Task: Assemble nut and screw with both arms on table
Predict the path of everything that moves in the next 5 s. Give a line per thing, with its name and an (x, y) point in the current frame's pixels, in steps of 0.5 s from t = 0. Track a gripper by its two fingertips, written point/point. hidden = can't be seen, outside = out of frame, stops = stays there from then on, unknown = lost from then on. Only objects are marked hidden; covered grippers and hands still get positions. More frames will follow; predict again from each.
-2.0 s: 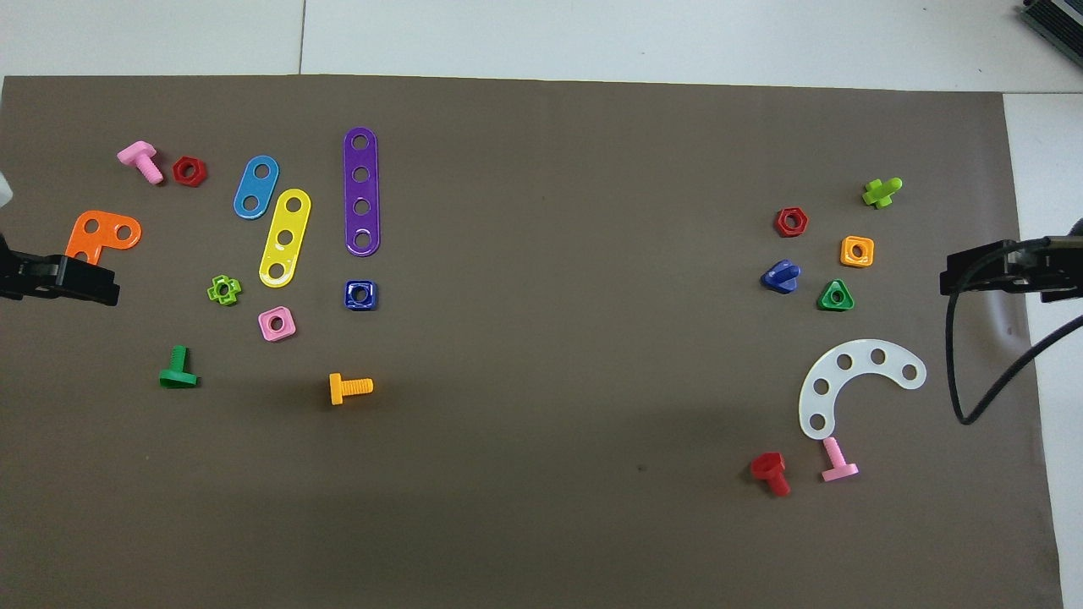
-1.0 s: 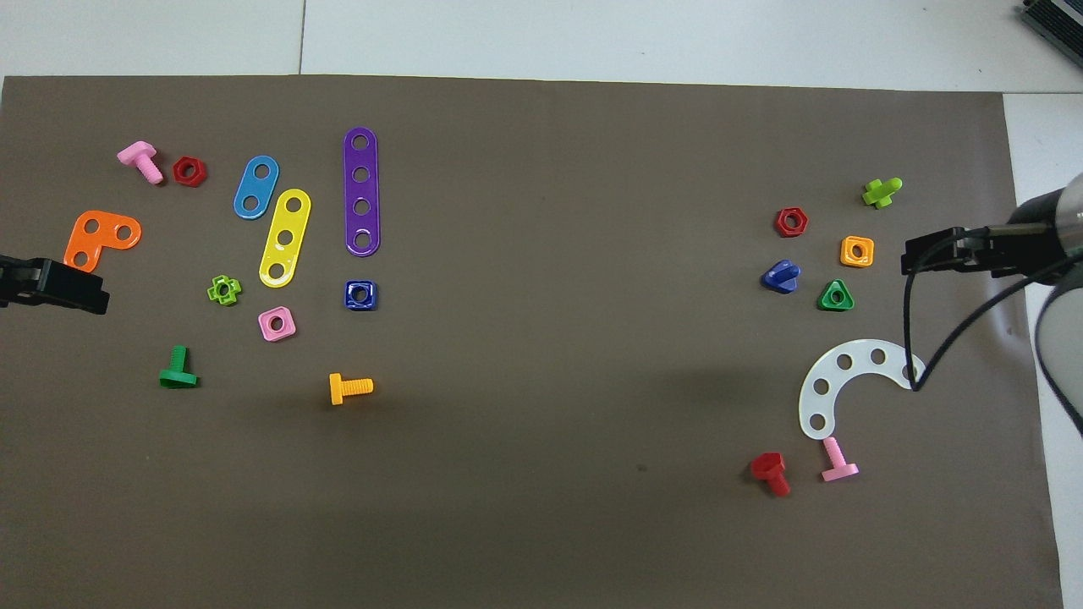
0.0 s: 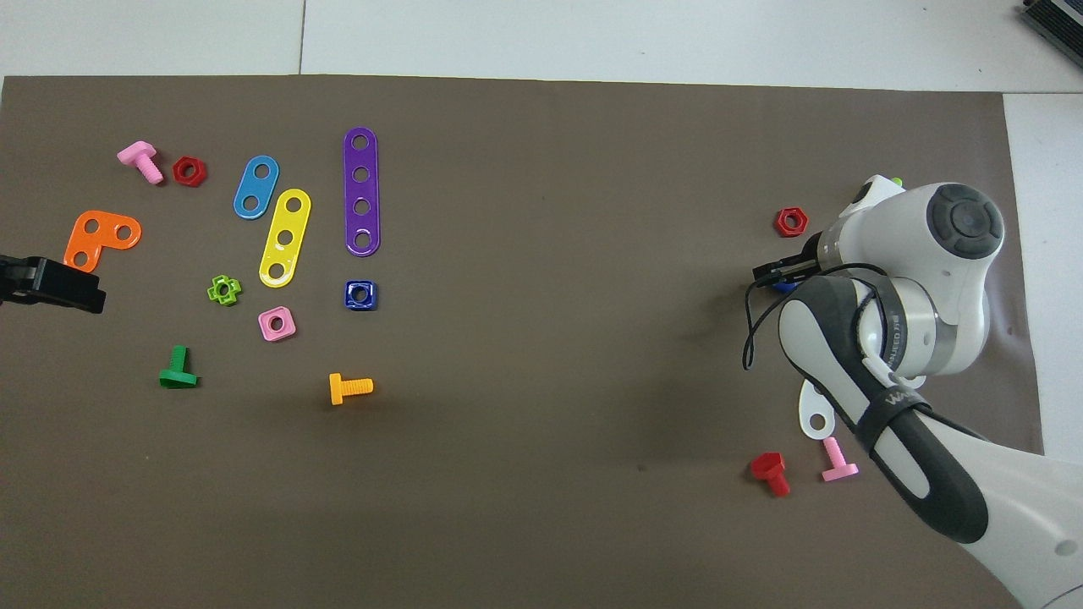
blue triangular-head screw: (780, 276) (780, 276) (780, 276) (780, 276) (761, 270) (688, 246) (611, 250) hidden hidden (516, 284) (516, 284)
robot's left gripper: (91, 300)/outside (93, 297)/outside (95, 292)/(0, 286) (92, 289)/outside (91, 287)/outside (92, 287)/outside (93, 287)/outside (90, 287)/outside (132, 293)/(42, 286) (258, 260)/(187, 254) (332, 248)/(271, 250)
robot's right gripper: (810, 267)/(764, 278) (803, 271)/(775, 278) (802, 273)/(773, 280) (795, 277)/(778, 281) (792, 274)/(781, 276) (708, 237)/(695, 237) (571, 254)/(559, 253) (519, 280)/(507, 278) (534, 282)/(505, 276) (701, 217)/(631, 194) (932, 205)/(850, 190)

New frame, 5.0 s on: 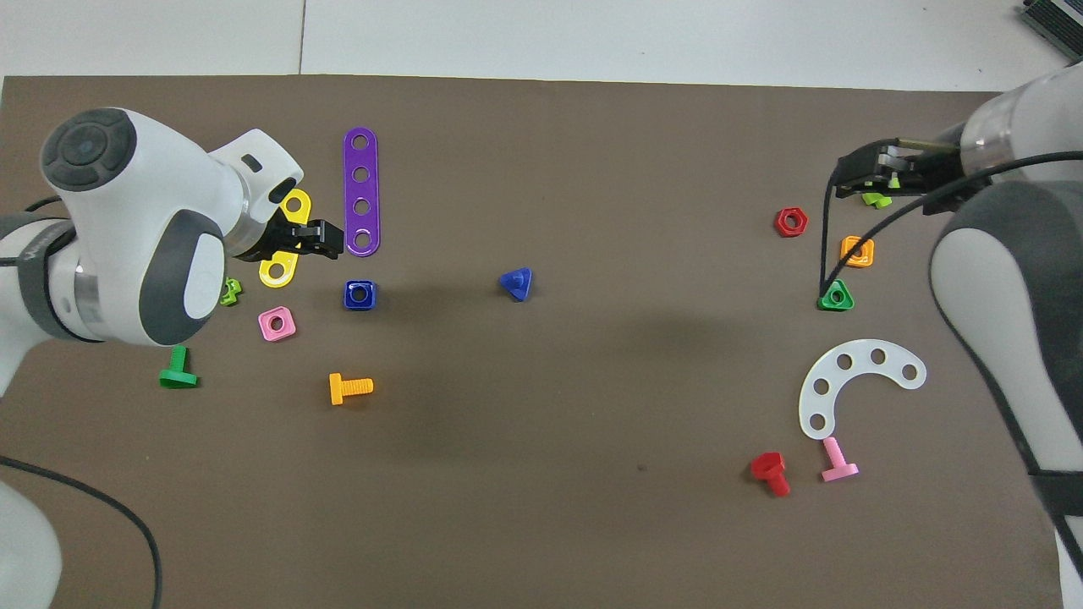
blue square nut: (360, 294) (360, 294) (360, 294) (360, 294) (360, 294) (361, 284) (390, 260) (469, 258) (509, 261) (515, 269) (518, 275)
robot's left gripper: (328, 248)/(267, 250) (365, 262)/(312, 264) (381, 284)/(332, 286) (382, 294)/(338, 295) (375, 294)/(343, 295) (374, 291)/(345, 292) (404, 251)/(373, 251) (500, 252)/(469, 253) (522, 266)/(491, 266) (527, 272)/(496, 271) (530, 277)/(500, 276)
robot's right gripper: (922, 202)/(841, 188) (1042, 266)/(948, 254) (1025, 271)/(932, 263) (1043, 282)/(946, 279) stops

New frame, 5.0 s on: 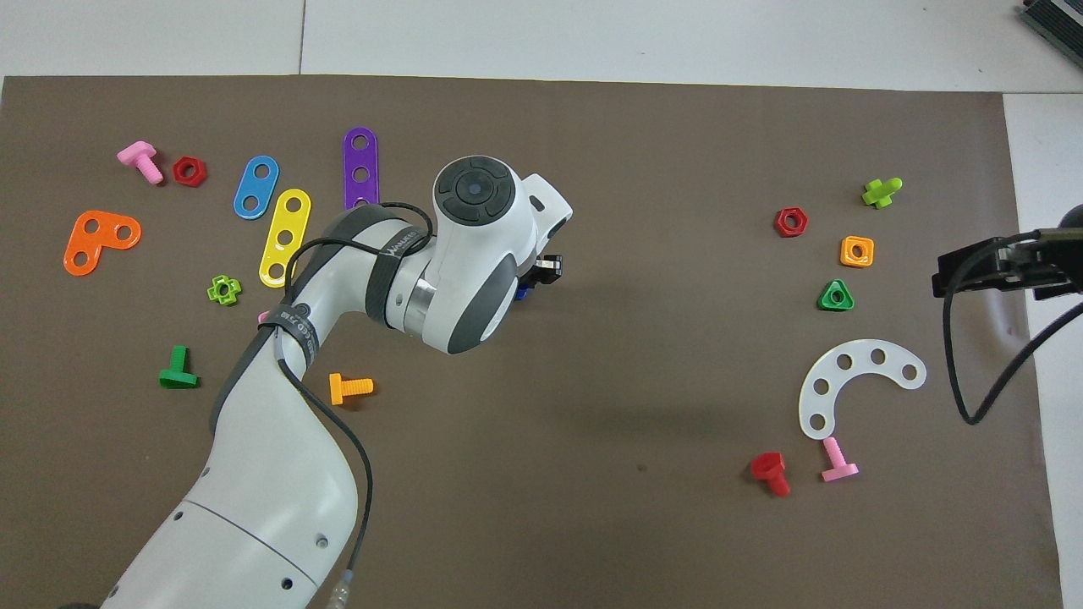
robot's left gripper: (530, 278)/(500, 277) (529, 273)/(499, 273) (544, 268)/(485, 267) (459, 210)/(398, 218) (254, 166)/(186, 170) (157, 232)/(80, 231) (103, 262)/(11, 263) (120, 253)/(23, 254) (119, 251)/(21, 252) (106, 256)/(7, 255) (112, 250)/(16, 252)

